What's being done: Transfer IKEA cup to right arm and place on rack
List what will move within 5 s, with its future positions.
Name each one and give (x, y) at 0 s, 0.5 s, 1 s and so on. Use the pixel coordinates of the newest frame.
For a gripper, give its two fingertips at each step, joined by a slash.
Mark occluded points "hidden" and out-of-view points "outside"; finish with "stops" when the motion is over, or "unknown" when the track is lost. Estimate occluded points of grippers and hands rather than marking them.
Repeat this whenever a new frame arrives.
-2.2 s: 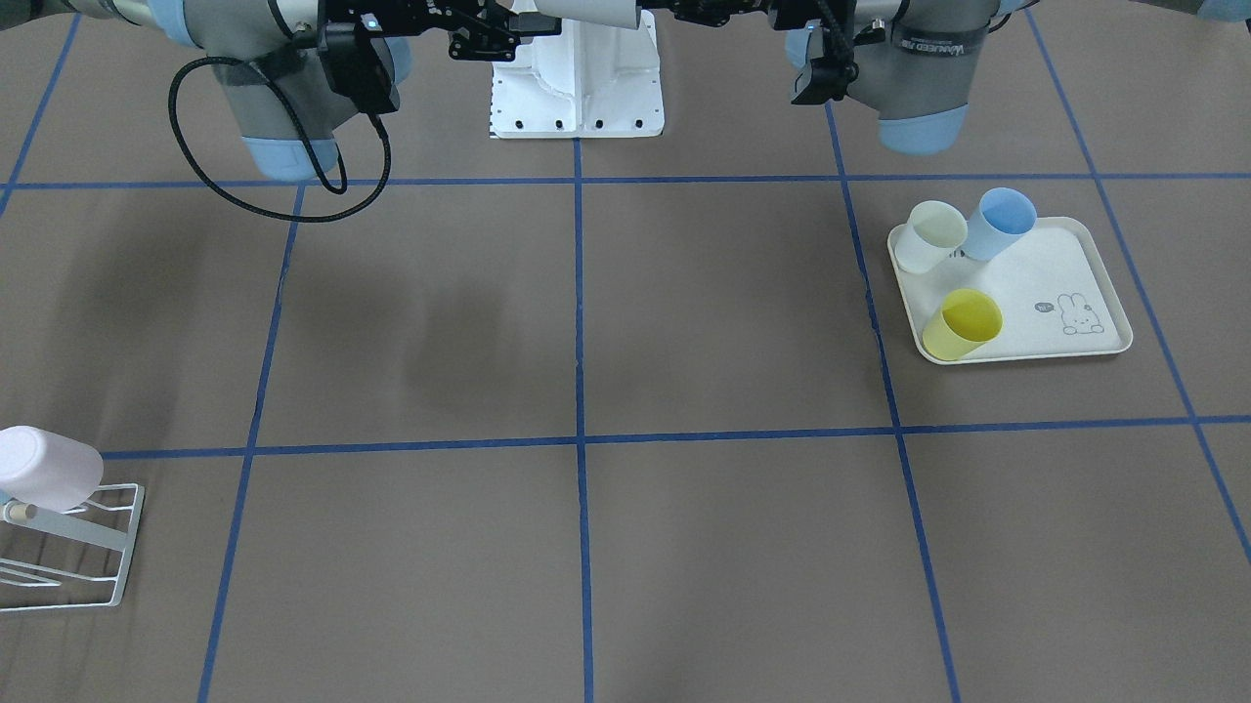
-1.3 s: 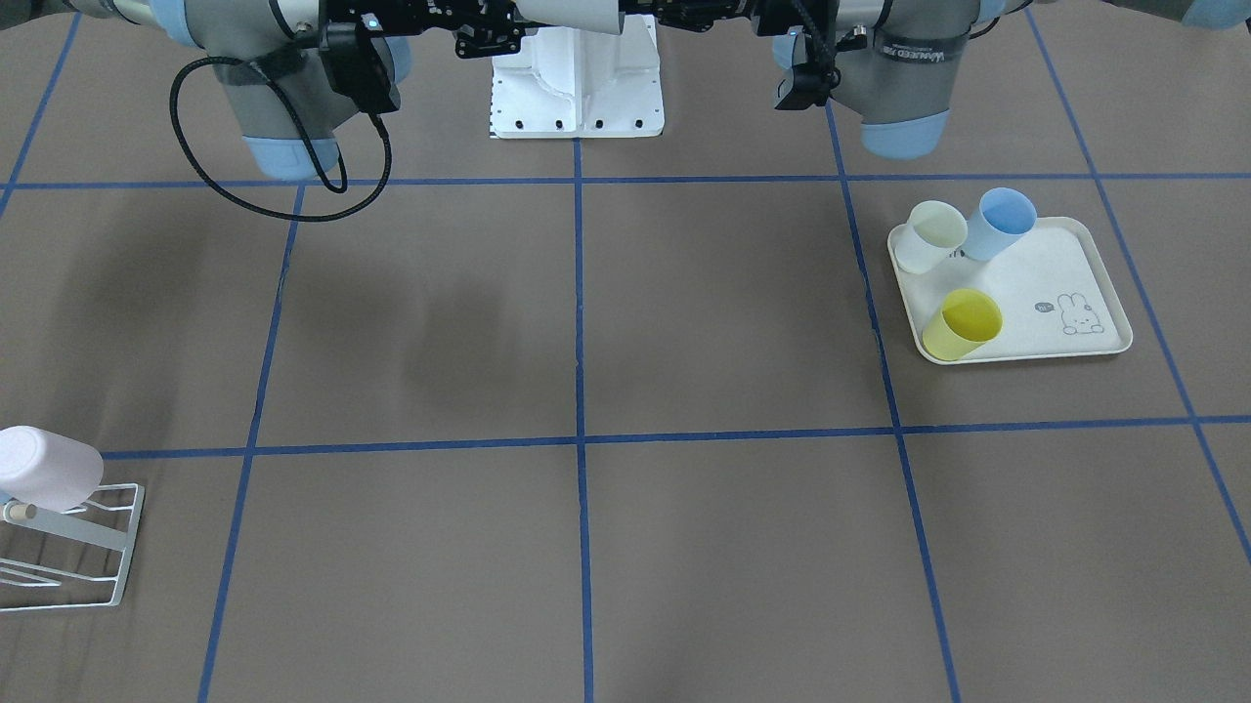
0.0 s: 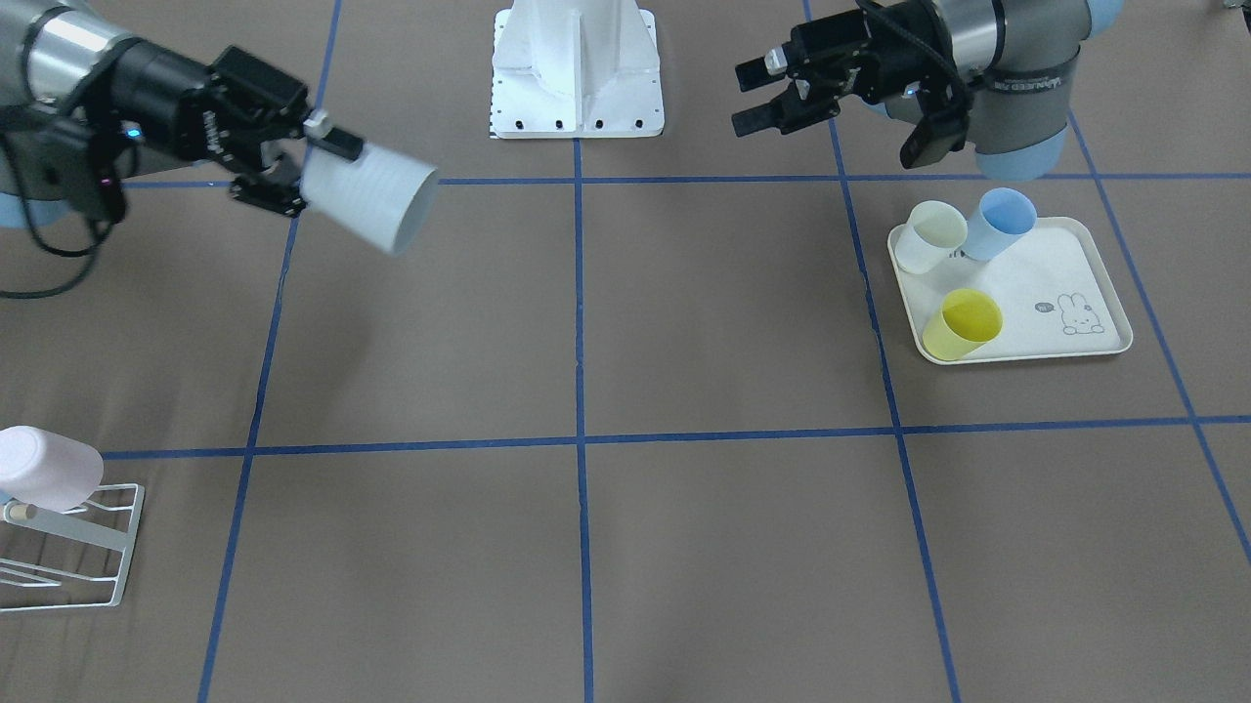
robot's left gripper: (744, 140)/(747, 97) (810, 227)/(802, 195) (906, 295)/(872, 275) (955, 323)/(909, 309) (956, 324)/(910, 310) (954, 323)/(908, 308) (954, 323)/(908, 308) (954, 322)/(908, 307) (954, 319)/(907, 303) (954, 319)/(907, 303) (1014, 330)/(968, 315)
robot's right gripper: (327, 174)/(325, 223) (39, 292)/(14, 324) outside outside outside outside outside outside outside outside outside

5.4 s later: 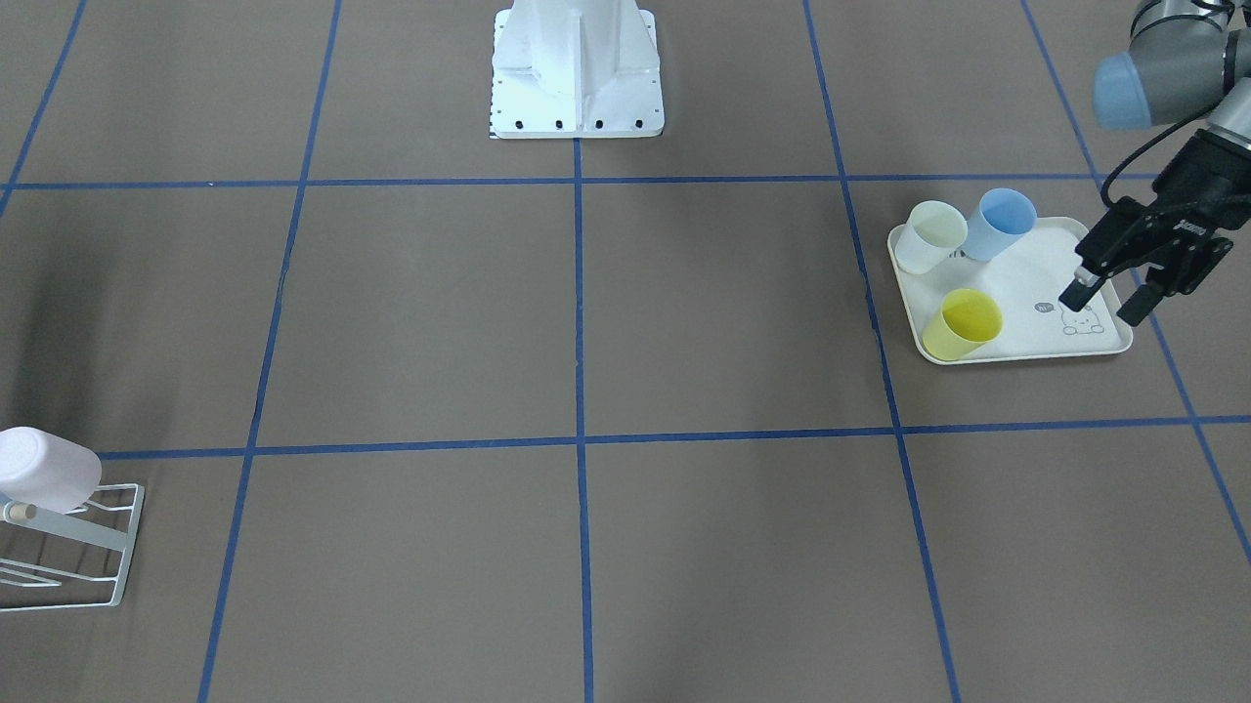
light blue cup: (999, 223) (999, 223) (999, 223) (997, 223) (992, 223) (1034, 223) (971, 205) (862, 178) (726, 97) (603, 22) (592, 10)
robot's left gripper: (1140, 317)/(1084, 302) (1170, 259)/(1110, 250) (1100, 229)/(1045, 222) (1051, 224)/(1006, 219) (1015, 222)/(1013, 222) (1078, 221)/(1077, 220) (1033, 211)/(1032, 211) (889, 176)/(888, 175) (714, 102)/(713, 101) (630, 14)/(630, 13) outside
robot's right gripper: outside outside outside (22, 310)/outside (36, 310)/outside (98, 309)/(31, 333) (257, 312)/(189, 335) (371, 264)/(320, 293) (422, 108)/(409, 173) outside/(501, 77) outside/(537, 28)

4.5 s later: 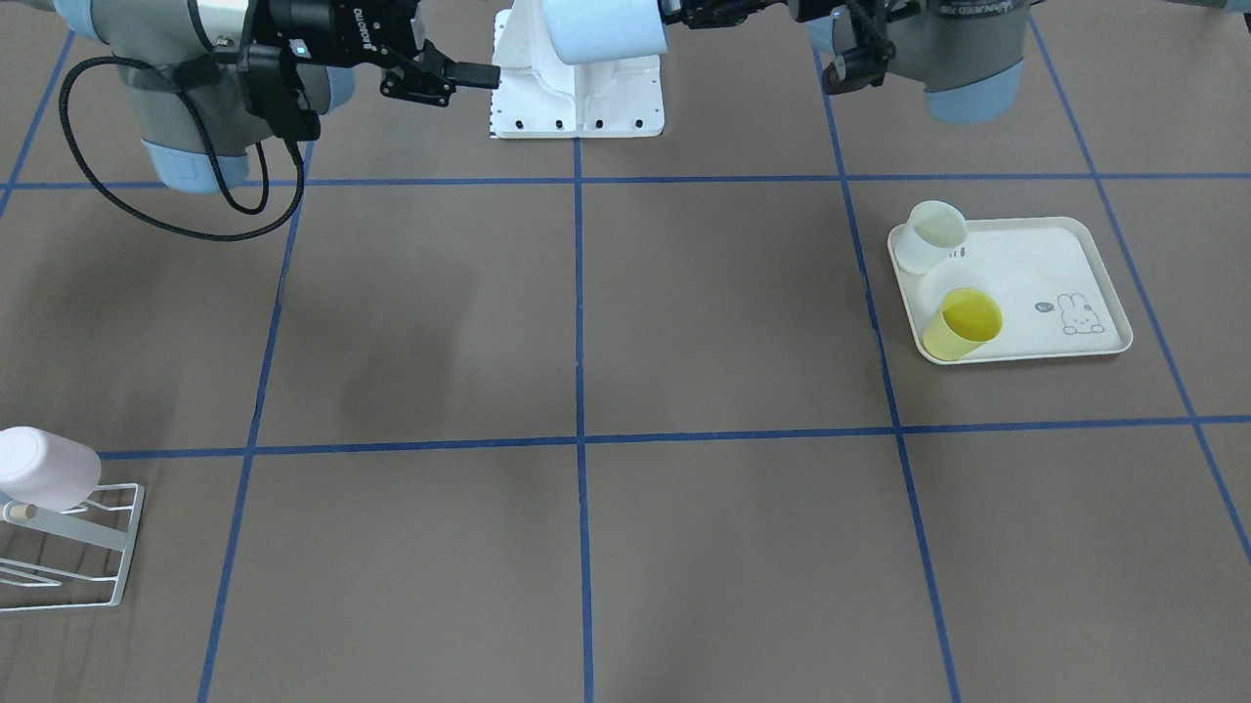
light blue cup: (604, 23) (593, 11) (582, 0) (576, 0) (560, 15) (456, 163) (352, 310) (168, 457) (47, 531) hidden hidden
robot's left gripper: (634, 21)/(634, 20) outside outside outside outside (672, 86)/(685, 58) (744, 226)/(736, 207) (876, 305)/(840, 301) (1021, 343)/(965, 343) (1049, 346)/(986, 345) (1052, 345)/(989, 345)
robot's right gripper: outside/(496, 84) outside/(534, 31) outside/(554, 13) outside/(560, 5) outside/(563, 3) (499, 25)/(509, 87) (385, 266)/(360, 310) (192, 425)/(134, 451) outside outside outside

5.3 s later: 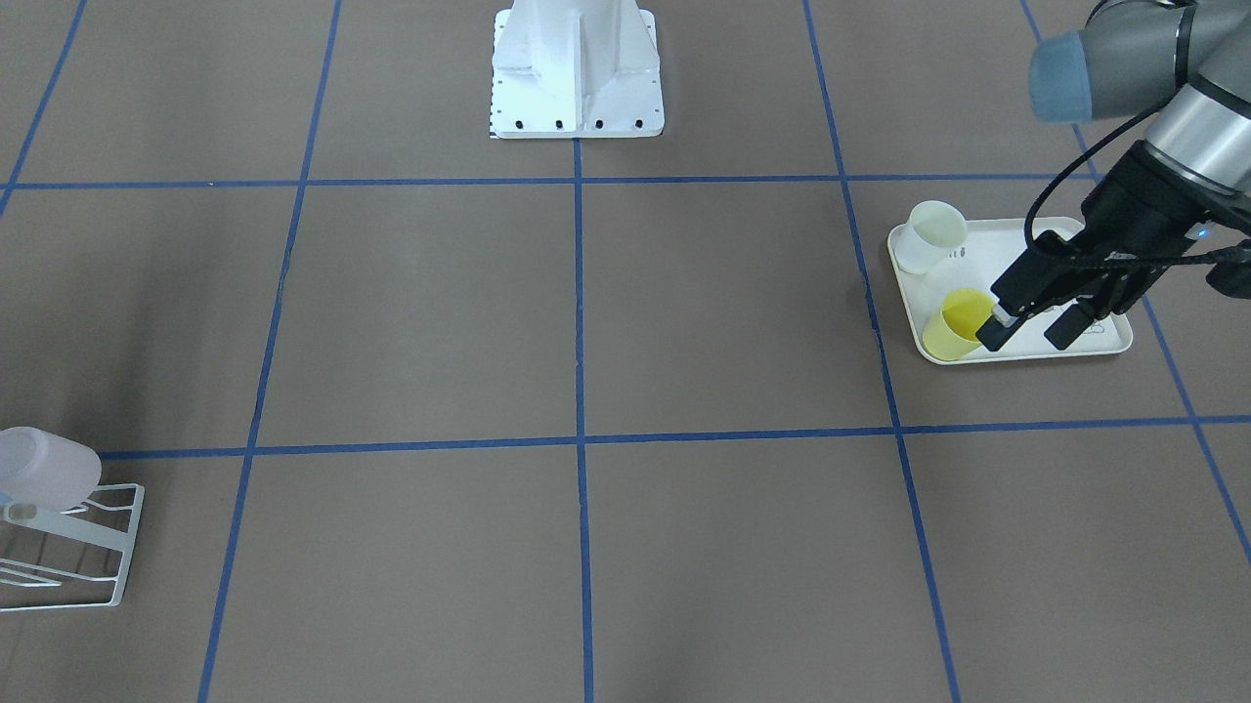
robot's left gripper: (1051, 344)/(988, 344) (1049, 340)/(986, 339) (1047, 338)/(983, 336) (1046, 338)/(982, 336) (1046, 337)/(983, 335) (1063, 317)/(1003, 317) (1085, 250)/(1024, 249) (1041, 219)/(982, 223) (1008, 221)/(951, 226) (982, 228)/(953, 231) (964, 230)/(954, 231)
robot's right gripper: outside outside outside outside outside outside outside (20, 476)/outside (36, 469)/outside (44, 467)/outside (55, 466)/outside

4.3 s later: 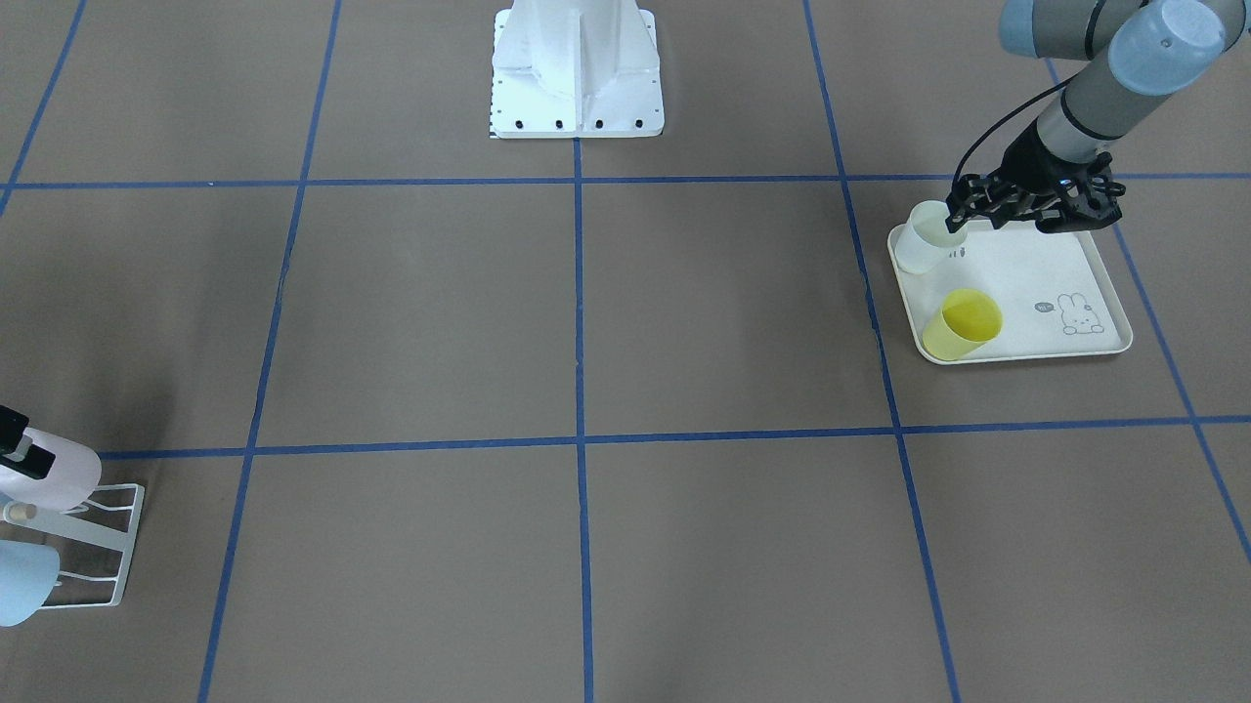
cream white cup: (930, 236) (927, 224) (924, 212) (921, 200) (844, 150) (762, 98) (712, 53) (702, 18) (689, 0) (673, 0) (659, 0)
robot's left gripper: (994, 225)/(948, 228) (969, 232)/(954, 233) (971, 205)/(969, 205) (964, 189)/(963, 189) (848, 165)/(847, 165) (784, 109)/(783, 109) (738, 31)/(738, 30) outside outside outside outside
robot's right gripper: (42, 467)/outside (50, 466)/outside (78, 470)/outside (253, 443)/(183, 448) (450, 312)/(403, 334) (585, 92)/(560, 148) outside/(635, 25) outside outside outside outside

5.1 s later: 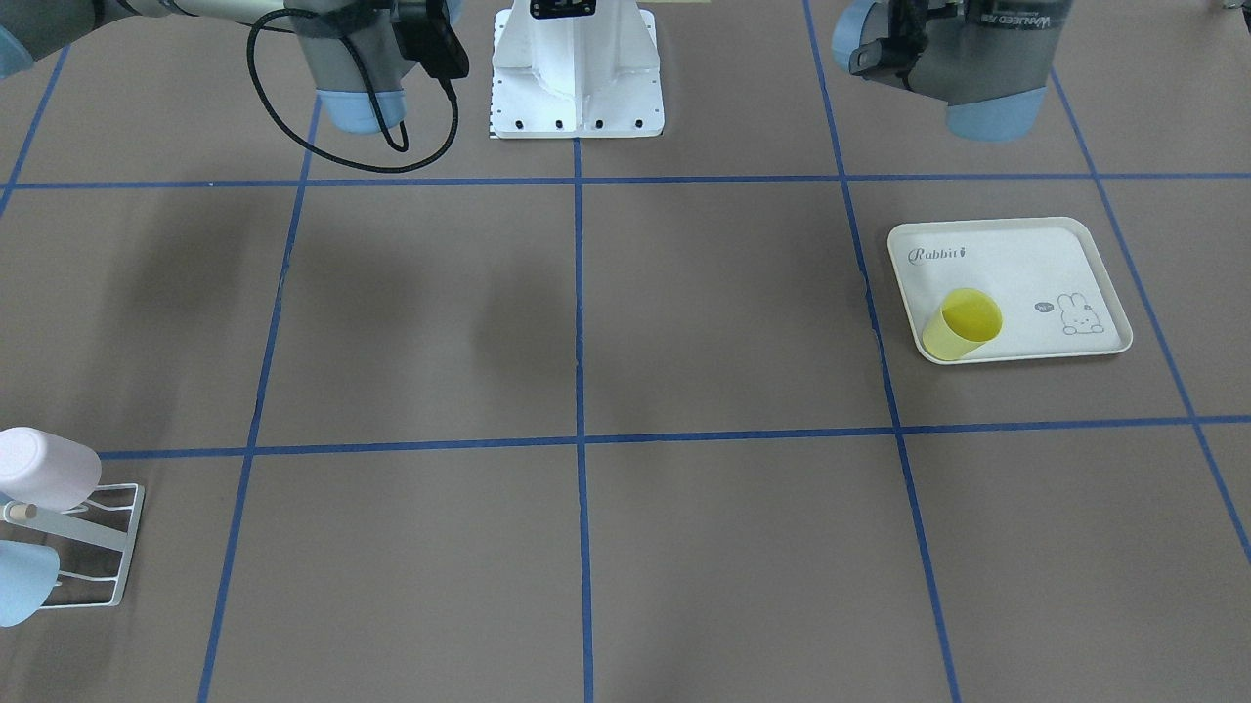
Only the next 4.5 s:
cream white cup: (655, 0) (605, 58) (555, 117) (377, 275) (70, 535) hidden hidden hidden hidden hidden
robot's left gripper: outside outside (723, 117)/(725, 82) (747, 224)/(737, 200) (774, 285)/(759, 266) (791, 307)/(774, 291) stops
robot's right gripper: outside outside (548, 61)/(551, 115) (385, 291)/(350, 325) (94, 489)/(22, 500) outside outside outside outside outside

